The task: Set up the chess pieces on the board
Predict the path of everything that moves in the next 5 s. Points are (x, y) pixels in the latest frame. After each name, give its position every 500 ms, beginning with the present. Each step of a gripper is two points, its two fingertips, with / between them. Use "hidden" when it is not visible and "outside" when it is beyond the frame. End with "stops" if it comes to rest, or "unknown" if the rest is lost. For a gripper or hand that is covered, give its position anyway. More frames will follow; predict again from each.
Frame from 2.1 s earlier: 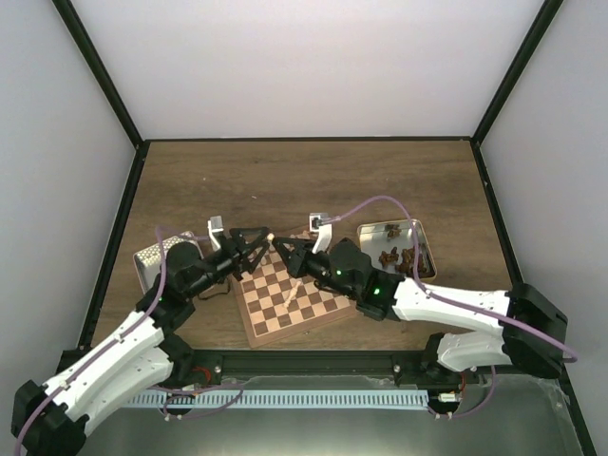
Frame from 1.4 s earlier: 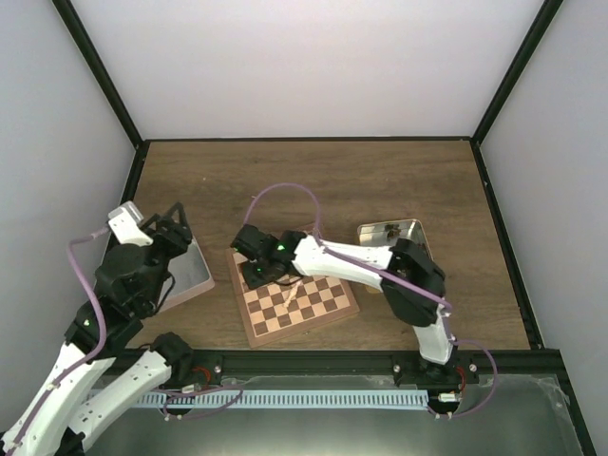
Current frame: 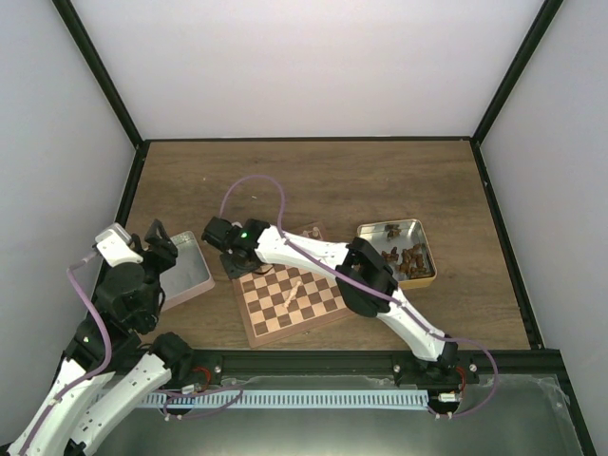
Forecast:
light wooden king: (293, 294) (293, 294) (293, 294) (293, 294) (292, 294) (291, 295) (293, 297) (291, 285) (287, 271) (284, 263) (282, 257)
left gripper: (156, 220)/(136, 237) (157, 220)/(136, 237) (197, 220)/(176, 231) (231, 229)/(209, 231) (237, 230)/(215, 230) (237, 231)/(214, 231) (229, 230)/(206, 233) (243, 248)/(238, 253) (261, 263)/(272, 270) (268, 262)/(276, 267) (273, 261)/(278, 265)
right gripper: (233, 276)/(241, 269) (231, 275)/(241, 268) (266, 274)/(276, 272) (289, 284)/(299, 286) (288, 284)/(299, 289) (285, 286)/(298, 291) (285, 288)/(299, 292) (292, 279)/(297, 276) (295, 265)/(292, 258) (292, 259)/(290, 252) (290, 254)/(288, 247)

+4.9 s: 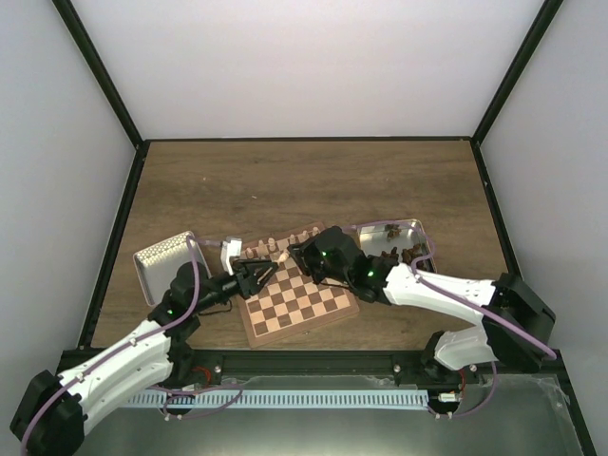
light wooden king: (282, 257) (280, 254) (274, 246) hidden hidden (281, 240) stops
left gripper: (273, 261)/(278, 266) (273, 255)/(277, 259) (275, 241)/(278, 245) (282, 234)/(288, 235) (280, 236)/(287, 237) (278, 238)/(286, 239) (278, 238)/(287, 239) (276, 230)/(287, 232) (288, 236)/(287, 243) (295, 248)/(299, 254) (293, 252)/(297, 259)
right gripper: (290, 255)/(288, 248) (298, 252)/(297, 242) (329, 254)/(330, 235) (354, 275)/(358, 251) (358, 276)/(362, 251) (359, 277)/(365, 251) (358, 277)/(363, 252) (354, 276)/(357, 251) (326, 254)/(323, 237) (305, 248)/(296, 232) (302, 249)/(296, 237)

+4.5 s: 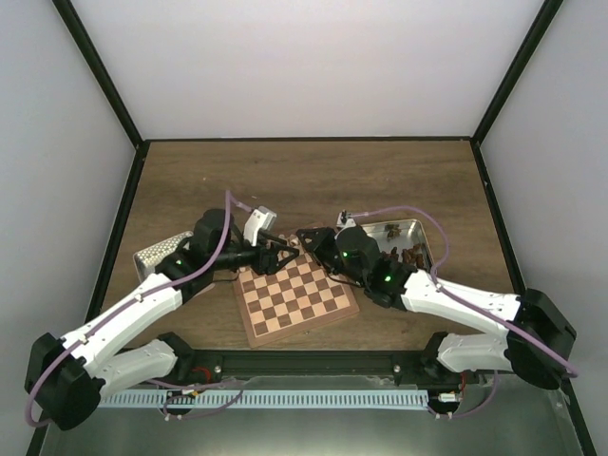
small light wooden chess piece: (296, 250) (295, 253) (293, 256) (291, 259) (291, 261) hidden hidden hidden hidden hidden hidden
left gripper: (295, 248)/(299, 254) (293, 252)/(297, 259) (291, 256)/(295, 265) (290, 259)/(294, 268) (270, 254)/(279, 261) (217, 239)/(239, 242) (164, 224)/(198, 224) (142, 219)/(183, 217) (145, 222)/(187, 219) stops
right gripper: (305, 248)/(296, 232) (302, 249)/(296, 237) (299, 251)/(295, 242) (296, 256)/(294, 249) (286, 264)/(284, 257) (263, 268)/(260, 258) (241, 273)/(236, 260) (232, 275)/(226, 261) (234, 275)/(229, 262) (233, 273)/(228, 261) (231, 270)/(226, 259)

